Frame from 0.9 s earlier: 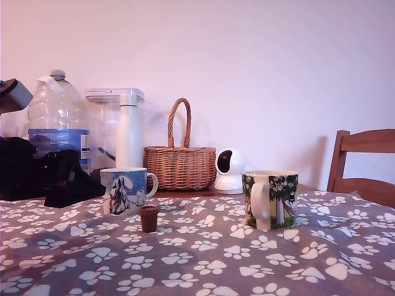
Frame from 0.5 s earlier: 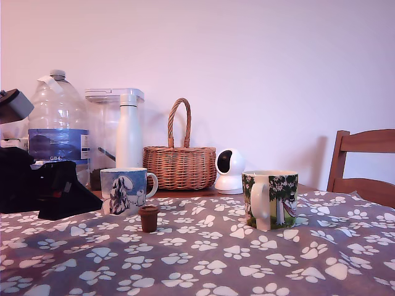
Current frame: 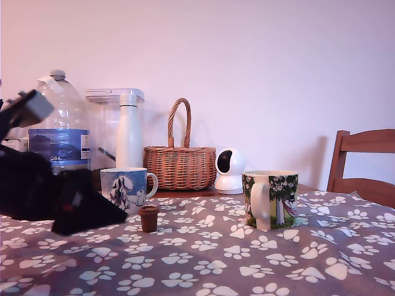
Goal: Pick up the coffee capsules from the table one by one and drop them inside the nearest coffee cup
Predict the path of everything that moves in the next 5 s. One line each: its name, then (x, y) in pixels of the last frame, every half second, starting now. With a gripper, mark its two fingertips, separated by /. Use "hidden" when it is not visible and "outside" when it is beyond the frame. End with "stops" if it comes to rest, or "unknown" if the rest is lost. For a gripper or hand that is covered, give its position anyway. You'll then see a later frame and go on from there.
brown coffee capsule: (149, 218) (149, 218) (149, 218) (149, 218) hidden hidden (150, 217) (154, 196) (162, 157) (180, 127) (192, 111)
black robot gripper: (127, 218)/(115, 207) (128, 221)/(117, 210) (146, 230)/(133, 216) (158, 227)/(144, 214) (167, 225)/(153, 213) (164, 225)/(154, 215) (162, 225)/(155, 217) (165, 203)/(160, 199) (174, 166)/(168, 163) (192, 135)/(185, 134) (204, 119)/(197, 118)

